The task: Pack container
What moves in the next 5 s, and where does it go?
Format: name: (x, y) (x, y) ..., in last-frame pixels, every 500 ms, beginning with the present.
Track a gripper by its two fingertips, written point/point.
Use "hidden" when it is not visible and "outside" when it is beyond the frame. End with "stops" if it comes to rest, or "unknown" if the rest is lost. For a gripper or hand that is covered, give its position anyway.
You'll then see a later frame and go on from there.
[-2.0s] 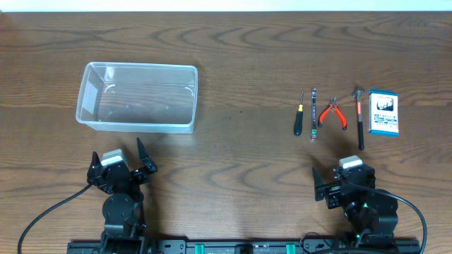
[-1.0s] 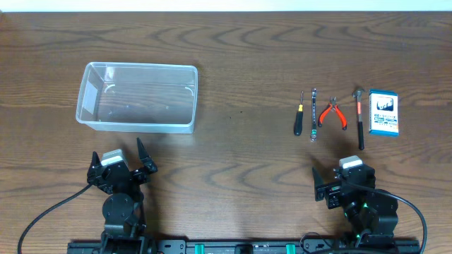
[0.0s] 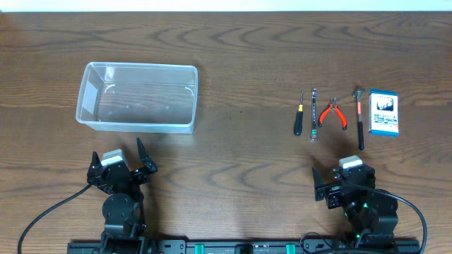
clear plastic container: (138, 97) (138, 97) (138, 97) (138, 97) (138, 97) (138, 97) (138, 97) (142, 98) (166, 97) (201, 95) (205, 95)
robot's right gripper: (315, 169)/(350, 159) (315, 168)/(350, 159) (309, 161)/(342, 152) (316, 122)/(352, 117) (231, 81)/(264, 65) (192, 111)/(225, 107) (186, 103)/(215, 105) (190, 106)/(208, 107) (222, 107)/(223, 107) (261, 102)/(267, 103) (268, 92)/(289, 92)

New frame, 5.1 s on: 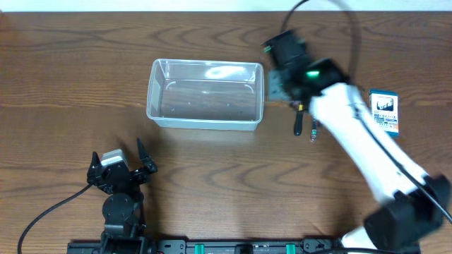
clear plastic container: (206, 95) (206, 95) (213, 99) (220, 103) (230, 106) (236, 106) stops
blue and white box: (383, 112) (383, 112) (383, 112) (383, 112) (383, 112) (383, 112) (383, 112) (383, 112) (383, 112) (383, 115) (361, 98)
robot's right gripper: (276, 83)/(297, 84) (266, 94)/(284, 96) (259, 102)/(275, 104) (275, 113)/(275, 113) (290, 116)/(290, 116) (284, 115)/(309, 115) (305, 71)/(344, 74) (387, 80)/(421, 93) (373, 102)/(405, 110) (371, 110)/(395, 117) (376, 94)/(397, 104)

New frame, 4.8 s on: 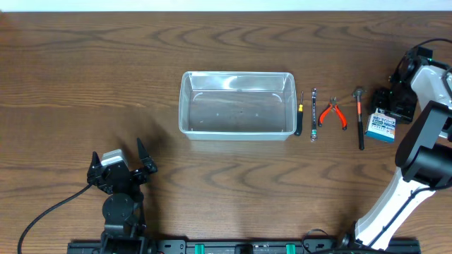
blue and white box: (383, 119) (329, 68) (265, 82) (272, 101) (271, 109) stops
small hammer: (359, 119) (359, 119) (359, 119) (359, 119) (359, 119) (359, 119) (359, 119) (359, 119) (358, 119) (345, 89) hidden
robot's right gripper: (372, 113)/(394, 121) (343, 48)/(369, 54) (252, 81)/(277, 85) (261, 97)/(284, 100) (259, 103)/(290, 106) (311, 65)/(351, 73) (360, 91)/(394, 99) (348, 110)/(369, 113) (356, 110)/(359, 110) (353, 89)/(353, 89) (217, 78)/(217, 78)

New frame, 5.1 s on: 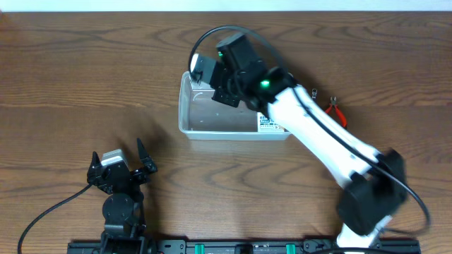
red-handled pliers: (333, 114) (333, 114) (333, 114) (333, 114) (333, 114) (333, 114) (331, 112) (335, 42) (225, 85) (229, 100) (233, 116)
robot's right gripper: (213, 80)/(213, 80) (218, 90)/(218, 88) (223, 90)/(233, 66) (335, 59)/(370, 56) (327, 116)/(347, 120) (337, 122)/(345, 124) (341, 121)/(342, 122) (340, 56)/(340, 56) (238, 81)/(239, 80) (245, 109)/(245, 108) (247, 104)/(262, 75)

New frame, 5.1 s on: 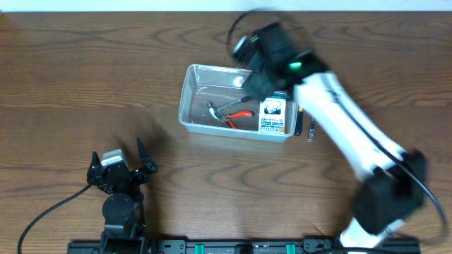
silver wrench: (312, 115) (312, 115) (312, 115) (312, 115) (315, 111) (326, 92) hidden hidden (225, 86) stops
robot's right gripper: (252, 81)/(275, 53) (329, 78)/(363, 84) (319, 108)/(335, 113) (308, 114)/(320, 118) (312, 116)/(315, 117) (324, 77)/(324, 77) (229, 79)/(229, 78) (225, 89)/(225, 88) (235, 88)/(244, 71) (322, 72)/(348, 76) (308, 115)/(324, 121)

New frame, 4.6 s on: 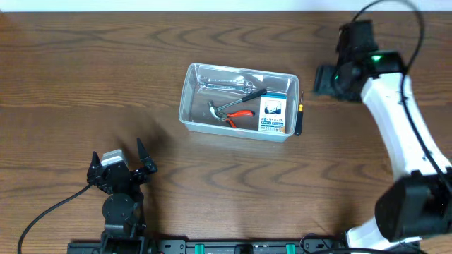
black and yellow screwdriver: (299, 115) (299, 115) (299, 115) (306, 115) (308, 54) (225, 77) (201, 102) (194, 108) stops
robot's right gripper: (318, 87)/(342, 92) (306, 117)/(322, 123) (295, 120)/(308, 125) (304, 122)/(309, 123) (299, 62)/(301, 62) (217, 81)/(220, 81) (200, 112)/(202, 112) (192, 112)/(205, 112) (255, 43)/(294, 34) (325, 57)/(369, 46) (325, 91)/(365, 79)

